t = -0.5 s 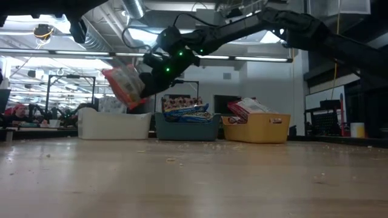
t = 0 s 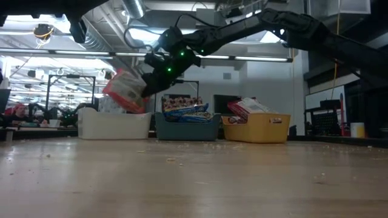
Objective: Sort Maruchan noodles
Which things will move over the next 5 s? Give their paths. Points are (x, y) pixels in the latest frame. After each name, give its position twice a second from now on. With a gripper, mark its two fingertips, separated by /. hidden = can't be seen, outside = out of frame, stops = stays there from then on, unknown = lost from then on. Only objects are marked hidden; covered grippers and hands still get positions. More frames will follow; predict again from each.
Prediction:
red Maruchan noodle packet: (126, 91) (128, 100) (129, 108) (130, 115) stops
robot's left gripper: outside outside outside outside outside outside outside (78, 18)/(78, 18) (82, 44)/(82, 44) (80, 34)/(80, 34) (91, 63)/(91, 63)
robot's right gripper: (142, 96)/(144, 95) (140, 93)/(146, 92) (162, 34)/(167, 35) outside outside (282, 33)/(278, 46) (289, 72)/(285, 83) (300, 50)/(290, 63) (302, 16)/(291, 30) (319, 14)/(308, 27) (316, 55)/(304, 63)

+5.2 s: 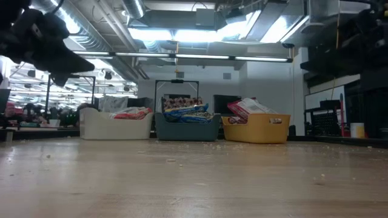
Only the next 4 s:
robot's left gripper: (92, 69)/(92, 68) (98, 62)/(98, 62) (98, 63)/(98, 63) (98, 64)/(98, 64) (97, 45)/(97, 45) (98, 49)/(98, 49) stops
robot's right gripper: (312, 60)/(302, 66) (318, 48)/(304, 54) stops

